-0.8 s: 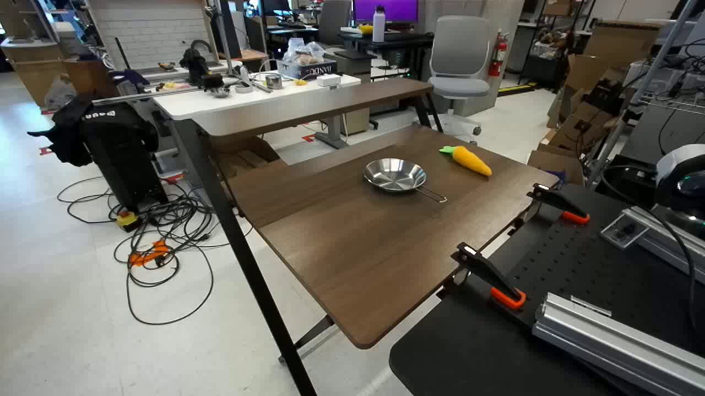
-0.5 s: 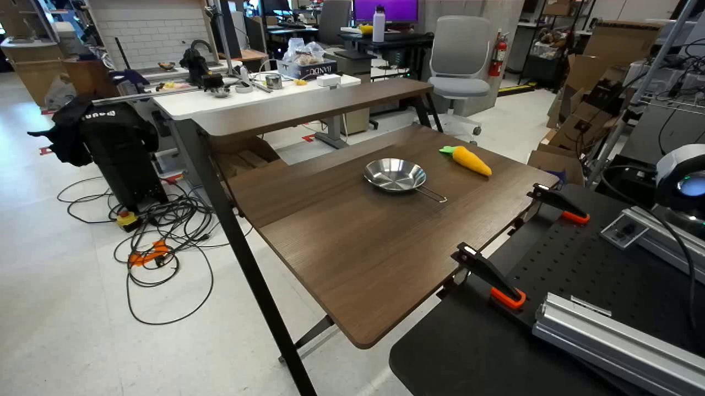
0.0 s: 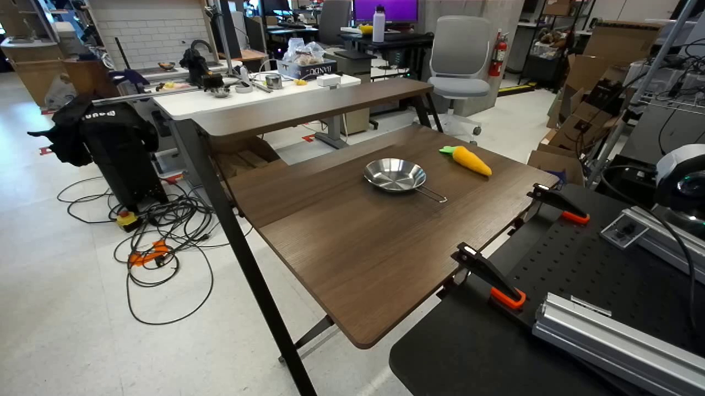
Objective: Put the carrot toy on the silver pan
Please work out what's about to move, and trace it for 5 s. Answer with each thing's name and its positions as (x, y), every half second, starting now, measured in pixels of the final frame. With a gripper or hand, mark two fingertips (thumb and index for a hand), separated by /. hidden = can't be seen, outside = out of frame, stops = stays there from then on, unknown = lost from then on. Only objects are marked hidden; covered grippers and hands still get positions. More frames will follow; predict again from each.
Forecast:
orange carrot toy: (468, 161) (468, 161) (468, 161) (468, 161) (468, 161) (468, 161) (468, 161) (467, 160) (465, 160) (460, 153) (442, 141)
human hand: outside outside outside outside (682, 66)/(685, 81) (672, 73)/(676, 88) (662, 80)/(666, 95) (667, 78)/(668, 93) (672, 75)/(670, 91) (690, 53)/(688, 67) outside
gripper: outside (599, 14)/(572, 18) (575, 68)/(547, 80) (557, 100)/(529, 110) (540, 121)/(514, 131) (511, 131)/(487, 141) (491, 140)/(468, 151) (478, 151)/(456, 163) (464, 160)/(453, 165) (455, 156)/(451, 158) (435, 140)/(431, 142)

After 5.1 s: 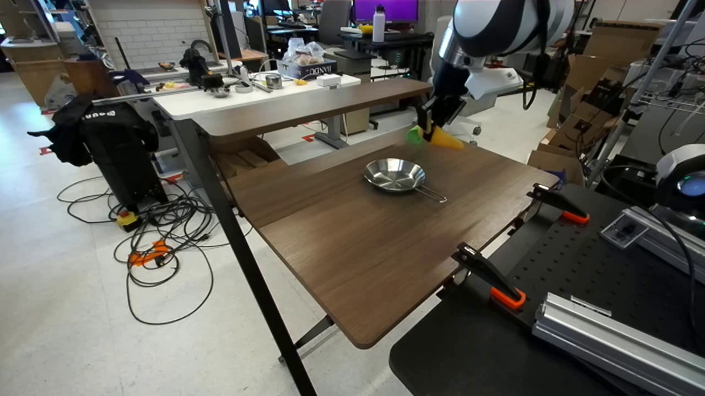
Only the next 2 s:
orange carrot toy: (436, 137) (424, 145) (411, 152) (400, 173) (398, 177)
gripper: (430, 139)/(426, 140) (413, 142)/(409, 143) (406, 151)/(398, 155) (411, 148)/(389, 158) (413, 142)/(387, 152)

